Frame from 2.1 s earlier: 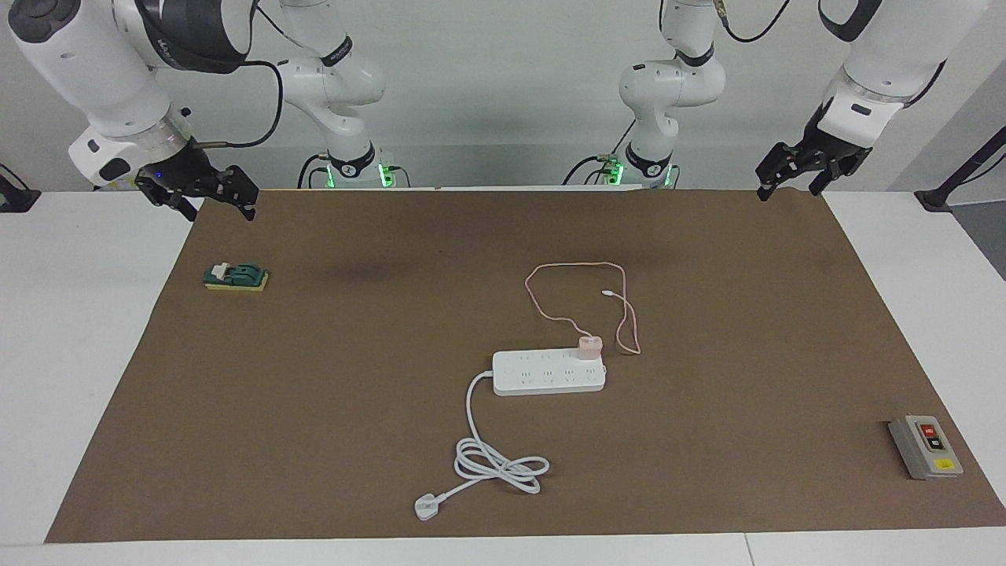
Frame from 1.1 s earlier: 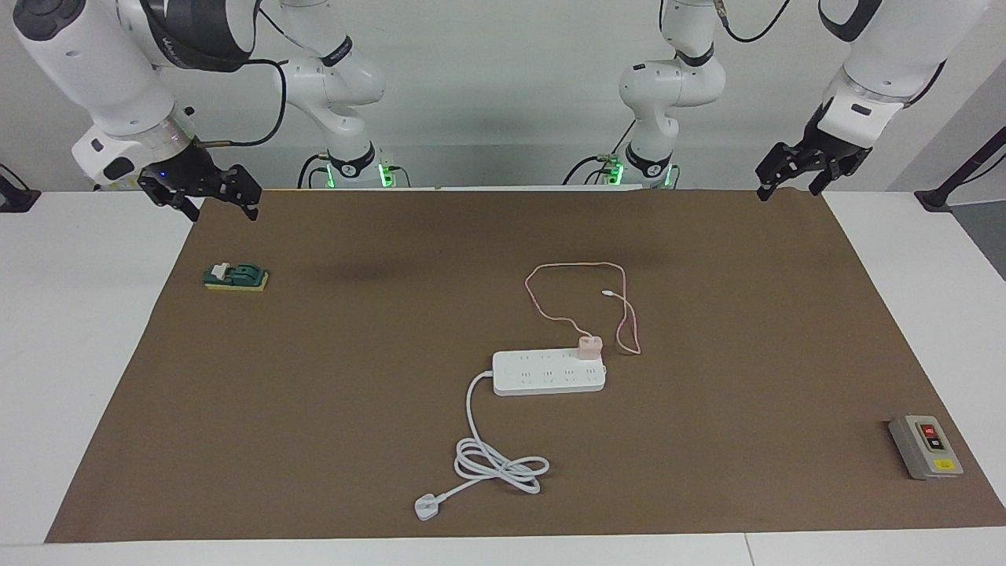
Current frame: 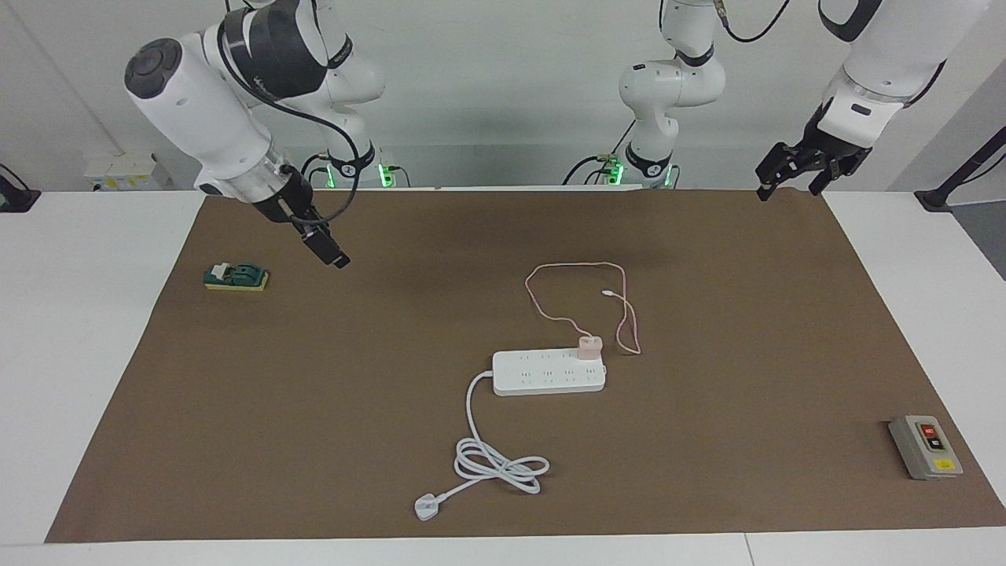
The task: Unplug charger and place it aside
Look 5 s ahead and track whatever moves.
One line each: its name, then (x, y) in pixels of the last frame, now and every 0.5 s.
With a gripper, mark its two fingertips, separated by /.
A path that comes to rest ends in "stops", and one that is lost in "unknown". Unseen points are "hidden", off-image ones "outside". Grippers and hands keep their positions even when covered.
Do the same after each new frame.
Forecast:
robot's left gripper: (765, 196)/(813, 191) (762, 198)/(808, 189) (746, 218)/(773, 193) (705, 256)/(709, 220) (679, 316)/(674, 275) (675, 349)/(664, 306) (652, 376)/(640, 332) (631, 378)/(620, 335) (614, 375)/(605, 333) (599, 371)/(591, 331) (599, 367)/(591, 328)
robot's right gripper: (331, 234)/(349, 267) (416, 271)/(427, 308) (462, 304)/(466, 345) (497, 326)/(498, 367) (495, 340)/(506, 377) (506, 349)/(516, 387) stops

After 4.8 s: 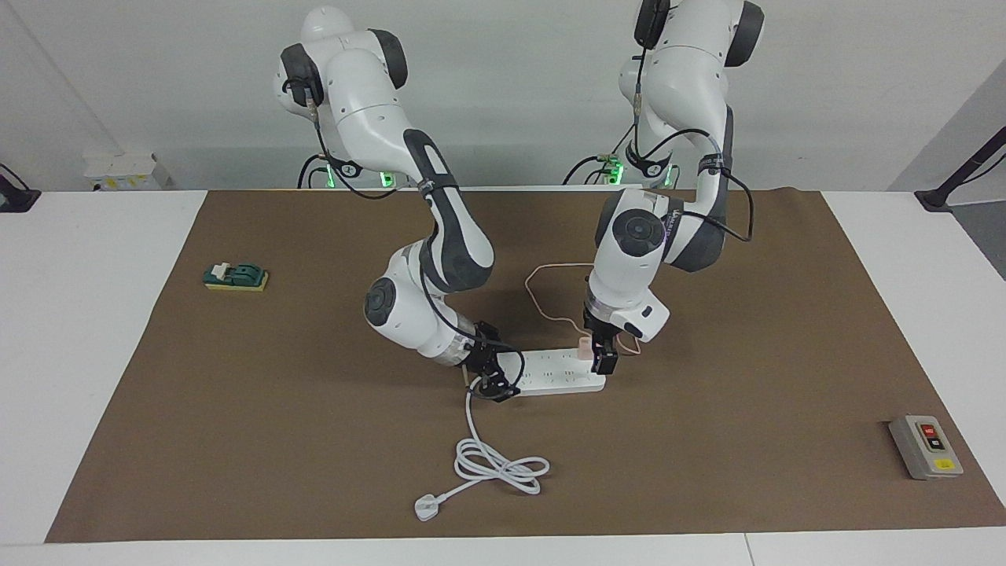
pink charger with cable: (589, 346) (589, 346) (589, 346) (591, 346) (592, 343) (613, 325) (661, 314) (690, 304) (739, 270) (729, 256) (714, 260)
robot's left gripper: (599, 369)/(591, 329) (598, 364)/(590, 331) (590, 361)/(584, 339) (589, 357)/(585, 344) (589, 355)/(586, 342) (610, 331)/(607, 318) (655, 319)/(655, 305) (705, 290)/(715, 281) (733, 267)/(745, 263) (723, 253)/(735, 252) (707, 257)/(718, 256)

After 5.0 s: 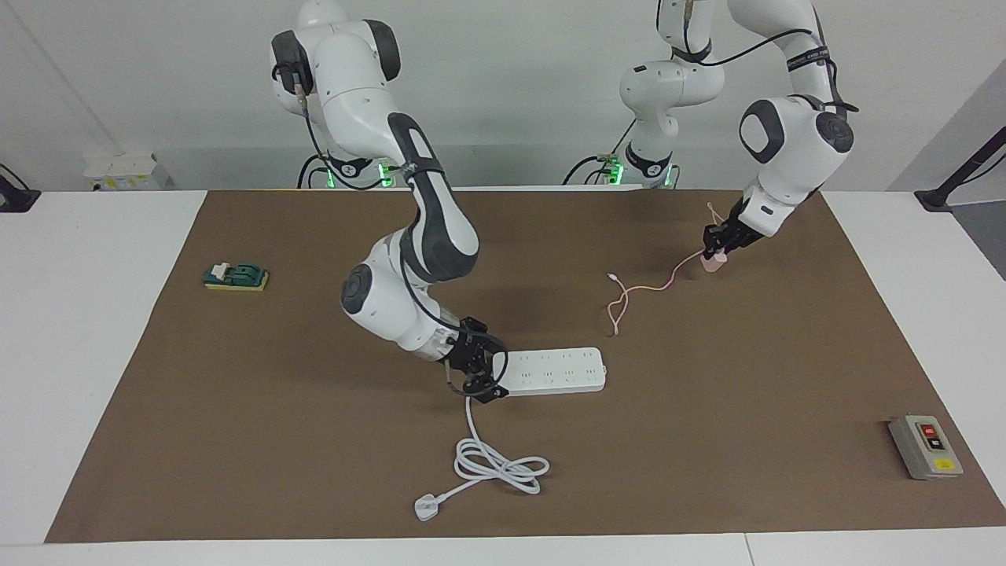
pink charger with cable: (714, 259) (714, 265) (713, 270) (711, 275) (716, 277) (727, 278) (737, 283) stops
robot's left gripper: (708, 256)/(719, 255) (707, 264)/(719, 263) (703, 267)/(714, 267) (705, 272)/(717, 273) (705, 274)/(731, 275) (712, 273)/(743, 274) (739, 261)/(775, 264) (775, 245)/(813, 242) (800, 209)/(840, 202) (791, 194)/(831, 183) (781, 195)/(822, 185)
robot's right gripper: (499, 353)/(505, 392) (461, 330)/(468, 370) (427, 320)/(437, 358) (338, 305)/(367, 327) (274, 283)/(320, 290) (216, 259)/(270, 257) (202, 241)/(258, 234) (208, 234)/(263, 226) (200, 243)/(256, 236) (188, 242)/(244, 235) (178, 242)/(235, 235)

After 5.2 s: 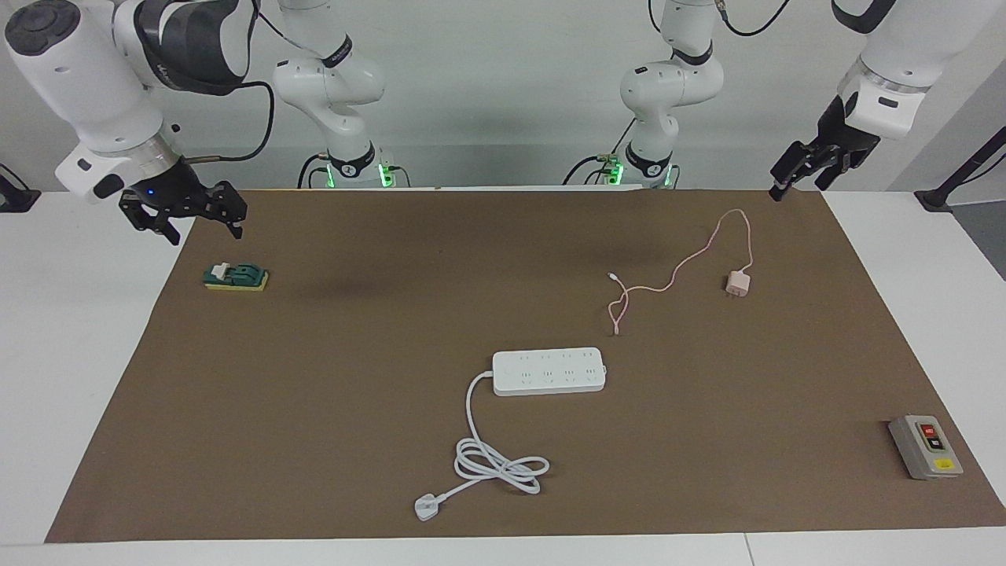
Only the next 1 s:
robot's left gripper: (774, 198)/(817, 188) (759, 203)/(805, 194) (752, 201)/(799, 194)

